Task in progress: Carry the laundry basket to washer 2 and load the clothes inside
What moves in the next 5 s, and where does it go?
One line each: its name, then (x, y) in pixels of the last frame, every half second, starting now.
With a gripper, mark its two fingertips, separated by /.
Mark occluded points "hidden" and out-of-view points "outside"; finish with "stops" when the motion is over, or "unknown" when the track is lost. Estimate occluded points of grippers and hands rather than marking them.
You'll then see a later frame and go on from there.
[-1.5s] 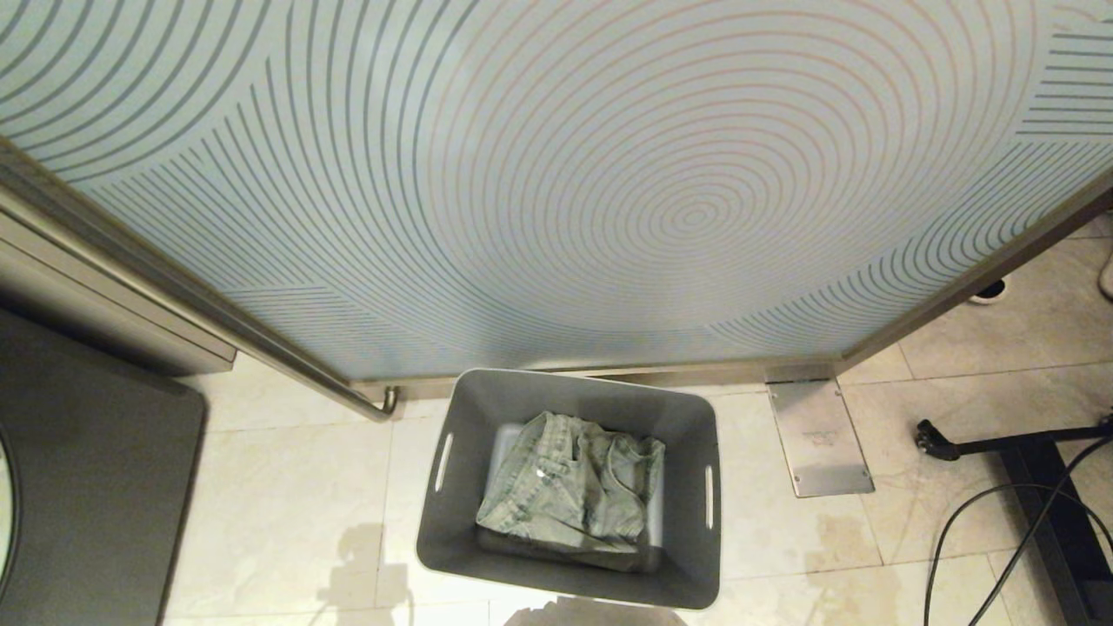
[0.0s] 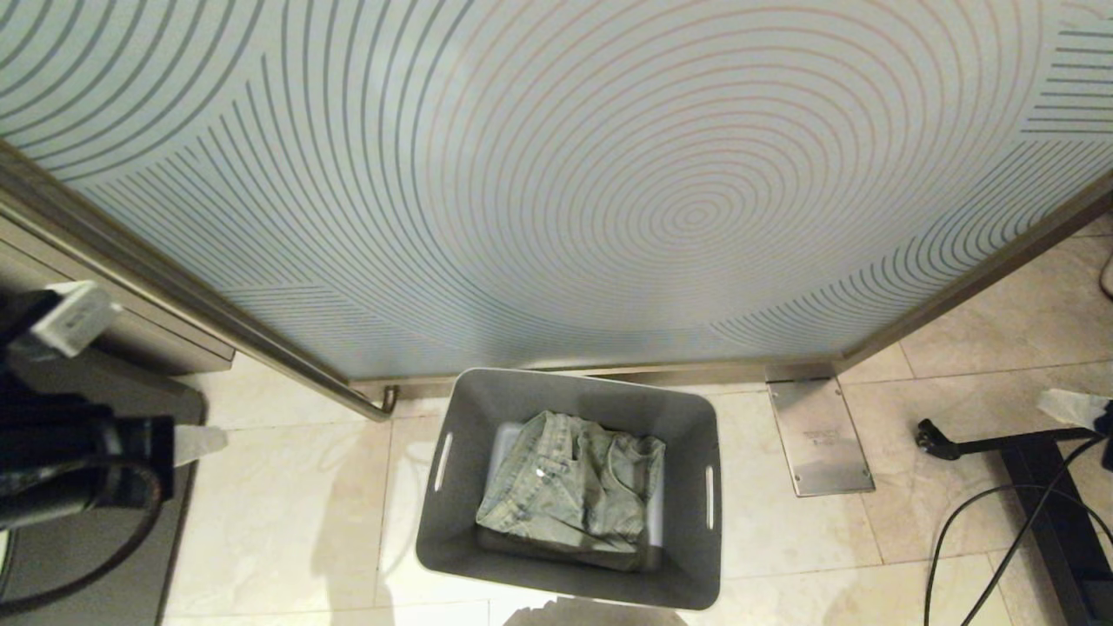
robot's left gripper: (219, 434)/(223, 434) (298, 456)/(302, 456) (299, 514)/(302, 514) (306, 535)/(310, 535) (300, 530)/(350, 534) (344, 535)/(409, 538) (391, 531)/(452, 535) (407, 520)/(467, 523) (433, 488)/(490, 489) (423, 499)/(483, 500) (401, 484)/(465, 482)
robot's right gripper: (1048, 395)/(1052, 396) (930, 417)/(979, 426) (862, 414)/(929, 432) (813, 416)/(885, 433) (799, 423)/(874, 441) (789, 409)/(864, 430) (760, 395)/(830, 416) (722, 402)/(790, 421) (715, 410)/(783, 426) (716, 415)/(785, 432) (710, 420)/(779, 435)

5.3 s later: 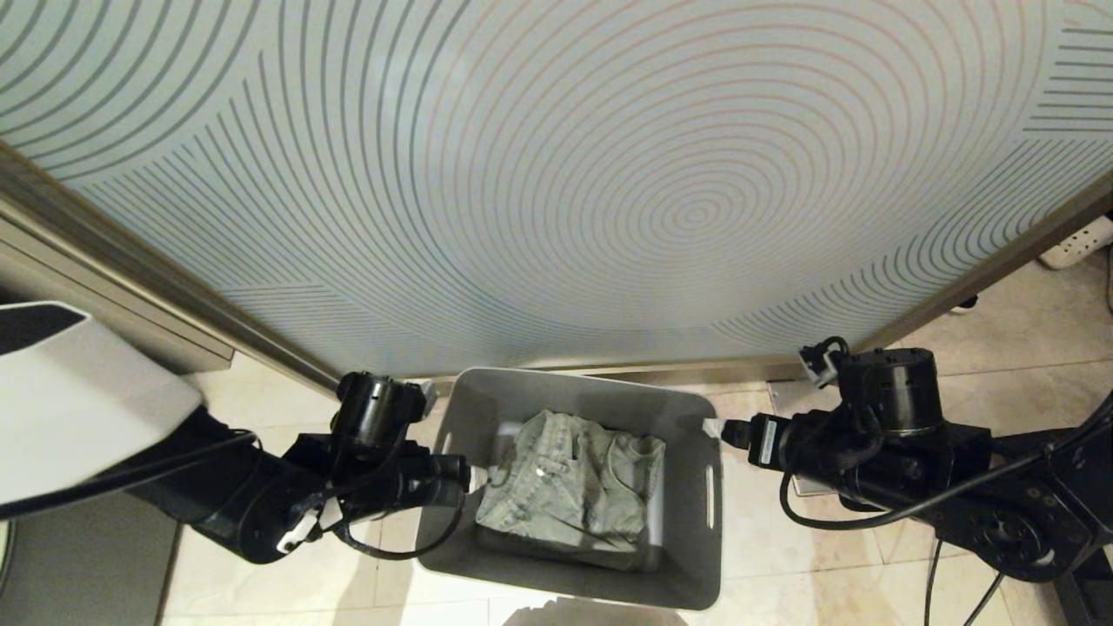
robot's left gripper: (419, 473)/(479, 475) (426, 465)/(484, 470) (432, 467)/(488, 472) (434, 474)/(490, 479) (434, 474)/(490, 479) (435, 472)/(491, 476) (436, 471)/(492, 475) (438, 467)/(493, 471) (439, 469)/(493, 473) (447, 466)/(489, 469) (463, 468)/(473, 469)
robot's right gripper: (708, 422)/(777, 437) (706, 427)/(774, 441) (699, 432)/(765, 448) (694, 446)/(759, 462) (687, 447)/(751, 461) (678, 456)/(739, 469) (670, 464)/(730, 476) (667, 469)/(726, 480) (666, 472)/(725, 484) (676, 476)/(717, 483) (692, 479)/(703, 481)

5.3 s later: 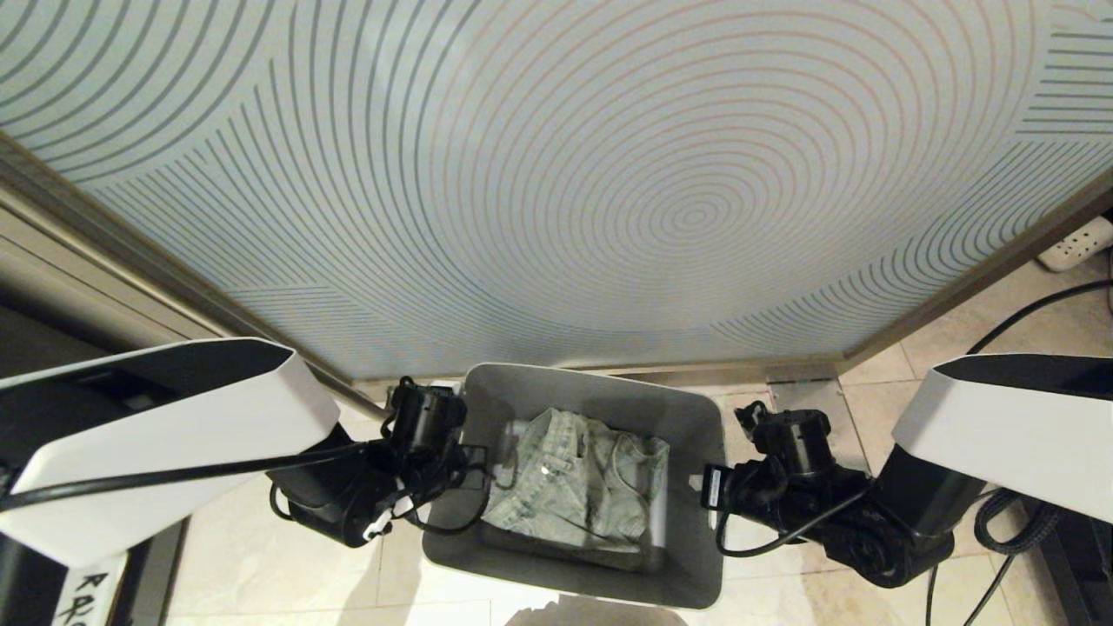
gray laundry basket: (577, 487) (577, 495) (576, 504) (572, 504) (569, 505) (566, 511) (566, 512) (561, 514) (559, 516) stops
light green shorts: (577, 483) (579, 490) (579, 496) (579, 496) (577, 495) (576, 499) (574, 498) (570, 500) (567, 503) (568, 506) (568, 512)
robot's left gripper: (461, 474)/(472, 474) (455, 483)/(465, 484) (447, 493)/(458, 494) (444, 487)/(455, 488) (436, 487)/(447, 488) (428, 493)/(440, 495) (428, 495)/(440, 498) (427, 499)/(439, 501) stops

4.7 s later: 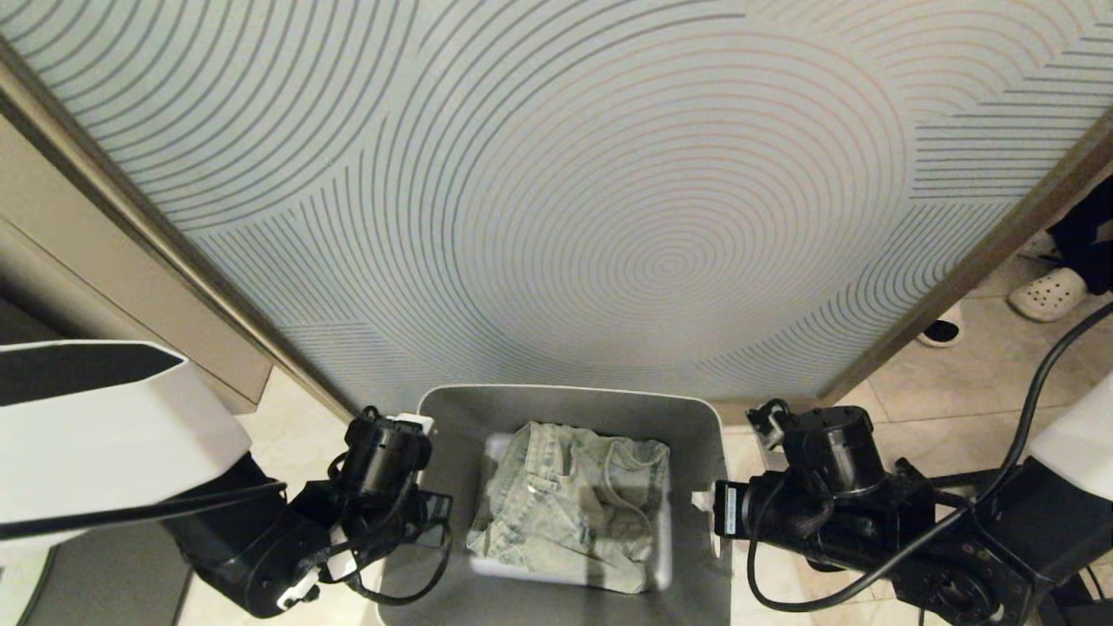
gray laundry basket: (562, 520) (563, 525) (563, 530) (560, 537) (558, 541) (558, 544) (557, 547) (555, 550) stops
light green shorts: (569, 508) (568, 516) (567, 523) (564, 532) (560, 537) (558, 542) (557, 545) stops
robot's right gripper: (693, 496)/(704, 497) (698, 502)/(709, 503) (695, 505)/(706, 506) (689, 507)/(700, 508) (688, 508)/(700, 509) (690, 515)/(701, 515) (686, 522)/(698, 521) (683, 530)/(694, 528) (683, 532)/(694, 530) stops

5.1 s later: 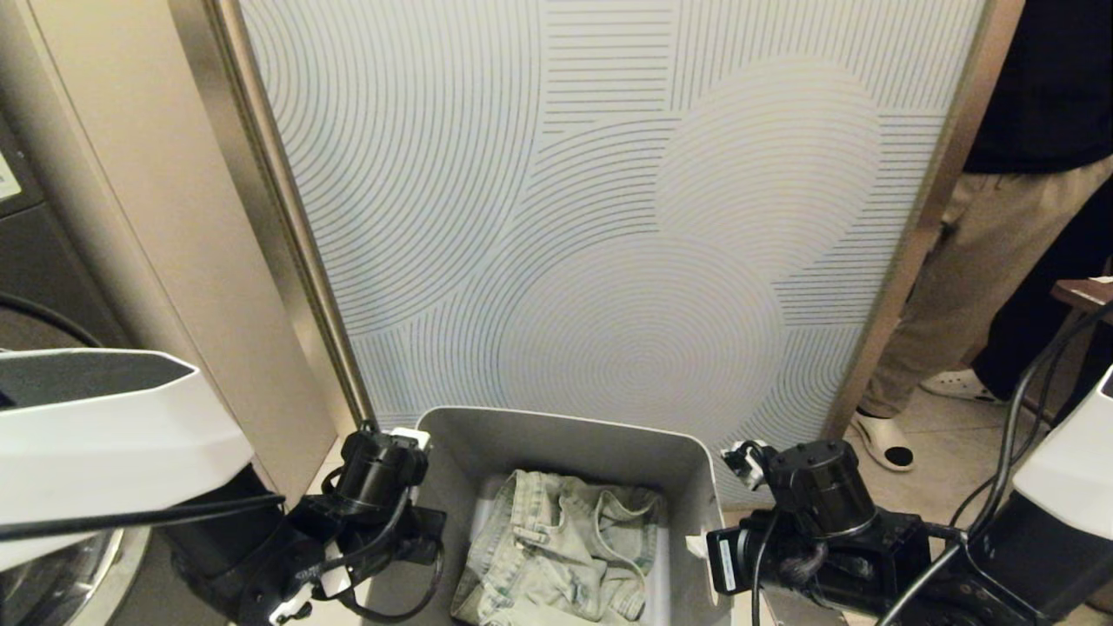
light green shorts: (560, 553) (559, 554) (558, 558) (560, 561) (562, 562) (560, 562) (561, 563) (563, 566) (563, 568) stops

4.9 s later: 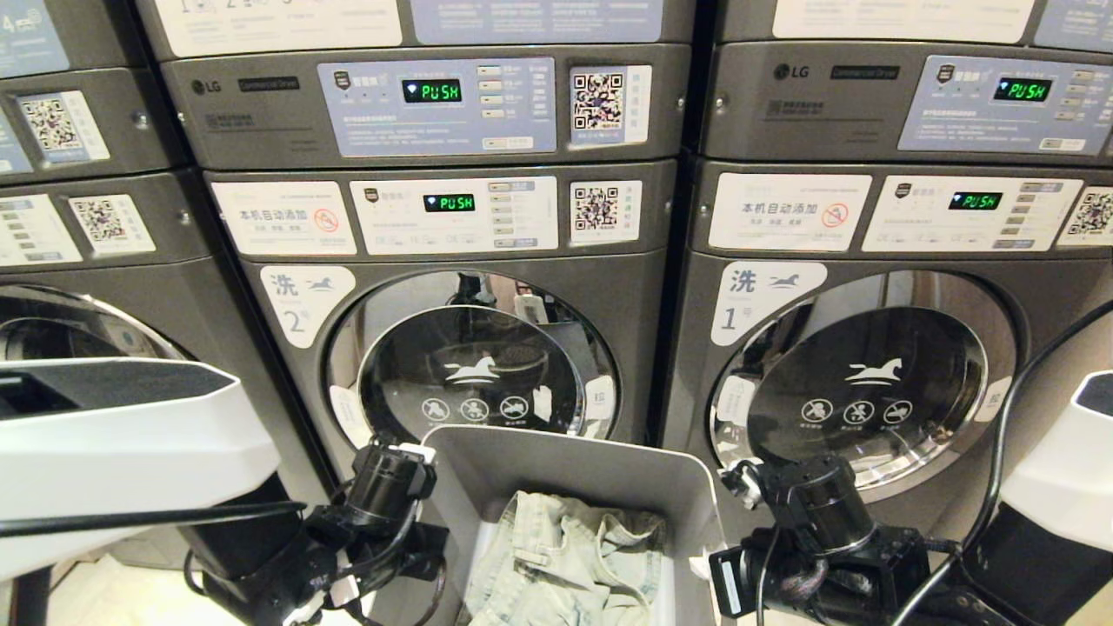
gray laundry basket: (567, 572) (565, 578) (565, 579) (565, 581) (566, 582) (569, 579) (570, 568) (571, 555) (572, 540) (574, 526) (573, 525)
light green shorts: (565, 574) (569, 583) (569, 584) (568, 587) (568, 589) (572, 584) (572, 574) (575, 562) (578, 548) (582, 535) (581, 535)
robot's left gripper: (412, 533)/(424, 535) (412, 533)/(424, 536) (414, 532)/(426, 535) (412, 536)/(425, 538) (412, 536)/(424, 539) (417, 533)/(429, 536) (424, 527)/(436, 530) (437, 516)/(448, 518) (446, 506)/(457, 508) (453, 494)/(458, 496) (451, 496)/(456, 497)
robot's right gripper: (692, 557)/(704, 554) (693, 558)/(704, 554) (692, 556)/(703, 552) (693, 560)/(705, 557) (692, 558)/(703, 554) (691, 550)/(703, 546) (690, 532)/(700, 529) (690, 533)/(701, 530) (692, 522)/(703, 519) stops

